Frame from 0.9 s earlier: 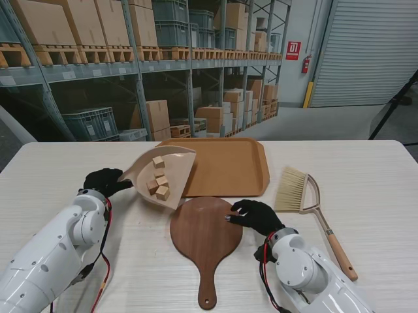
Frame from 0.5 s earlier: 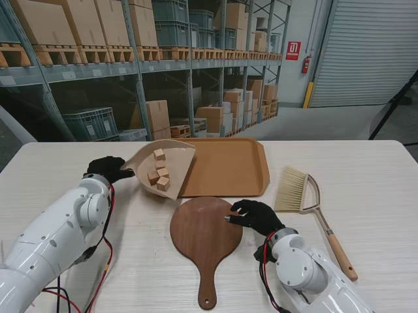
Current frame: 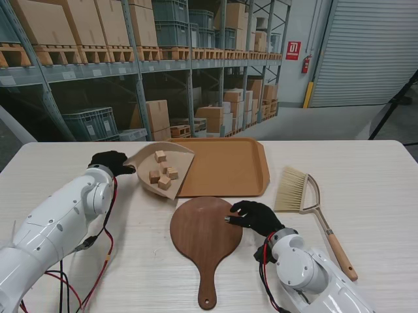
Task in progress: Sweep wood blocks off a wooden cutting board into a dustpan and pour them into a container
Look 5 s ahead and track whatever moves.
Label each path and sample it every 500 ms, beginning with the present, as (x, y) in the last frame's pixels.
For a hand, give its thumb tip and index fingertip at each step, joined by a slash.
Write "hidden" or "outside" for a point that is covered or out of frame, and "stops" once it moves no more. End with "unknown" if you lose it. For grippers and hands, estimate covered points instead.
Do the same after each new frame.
beige dustpan: (159, 168) (155, 167) (148, 164) (133, 166) (112, 180) (108, 192) (109, 198) (109, 201) stops
small wooden cube: (160, 156) (167, 157) (184, 159) (194, 160) stops
small wooden cube: (165, 168) (187, 170) (190, 169) stops
small wooden cube: (172, 173) (195, 175) stops
small wooden cube: (155, 177) (179, 172) (179, 175) stops
small wooden cube: (165, 183) (187, 182) (192, 186) stops
left robot hand: (135, 170)/(126, 158) (131, 167)/(124, 155) (123, 164)/(116, 153) (108, 167)/(100, 156) (86, 185)/(76, 176) (83, 201)/(73, 193) (83, 211)/(73, 203) (83, 219)/(70, 210) (96, 211)/(81, 201) (130, 181)/(118, 174) (158, 173)/(148, 168)
right robot hand: (225, 218)/(231, 211) (225, 219)/(231, 211) (225, 219)/(230, 211) (224, 217)/(230, 210) (225, 214)/(231, 207) (225, 214)/(231, 208) (225, 214)/(231, 208) (225, 215)/(231, 208) (224, 211)/(231, 204) (222, 199)/(230, 192) (219, 195)/(226, 189)

